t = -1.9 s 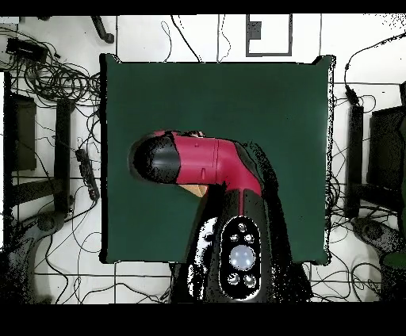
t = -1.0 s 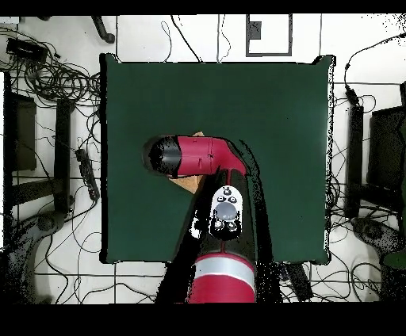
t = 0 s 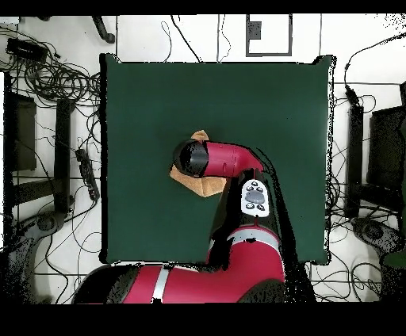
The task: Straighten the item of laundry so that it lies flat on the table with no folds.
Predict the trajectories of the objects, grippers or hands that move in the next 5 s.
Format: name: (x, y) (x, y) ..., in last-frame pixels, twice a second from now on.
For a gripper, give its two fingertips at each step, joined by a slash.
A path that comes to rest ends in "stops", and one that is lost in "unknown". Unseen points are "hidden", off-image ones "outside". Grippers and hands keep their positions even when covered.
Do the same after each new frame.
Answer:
orange towel: (200, 166) (200, 165) (199, 164) (199, 164) (197, 158) (195, 152) (189, 151) (190, 144) (205, 135) (224, 122) (227, 115)
gripper: (202, 152)/(213, 151) (201, 151)/(210, 150) (203, 148)/(203, 148) (202, 147)/(203, 147) (193, 146)/(193, 146) (169, 153)/(170, 153) (154, 149)/(154, 149) (150, 141)/(150, 141) (170, 129)/(170, 129) (212, 107)/(212, 107) (236, 90)/(236, 90)

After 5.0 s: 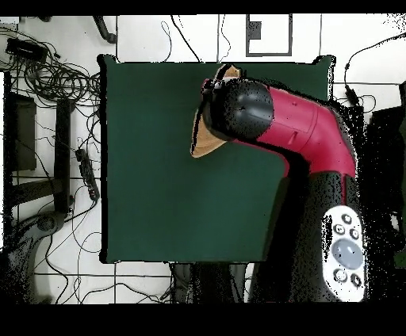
orange towel: (227, 115) (228, 126) (226, 129) (223, 131) (231, 136) (237, 141) (240, 144) (240, 144) (240, 144) (240, 144) (240, 152)
gripper: (235, 91)/(236, 91) (242, 99)/(242, 99) (234, 107)/(234, 107) (228, 114)/(228, 114) (240, 121)/(240, 121) (258, 132)/(258, 132) (261, 136)/(261, 136) (261, 136)/(261, 136) (261, 135)/(262, 135) (260, 135)/(260, 135) (259, 146)/(259, 146)

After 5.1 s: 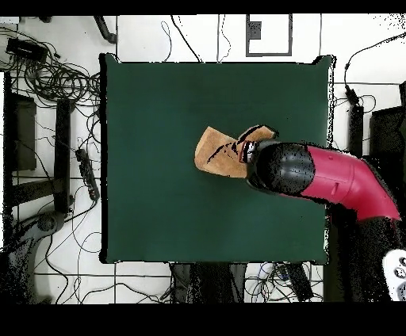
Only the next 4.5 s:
orange towel: (240, 153) (288, 165) (294, 169) stops
gripper: (262, 149)/(263, 149) (313, 166)/(316, 167) (343, 174)/(358, 182) (325, 165)/(341, 172) (277, 154)/(294, 156) (235, 148)/(250, 148) (229, 147)/(243, 148) (229, 147)/(242, 147) (234, 149)/(246, 150) (242, 153)/(254, 154)

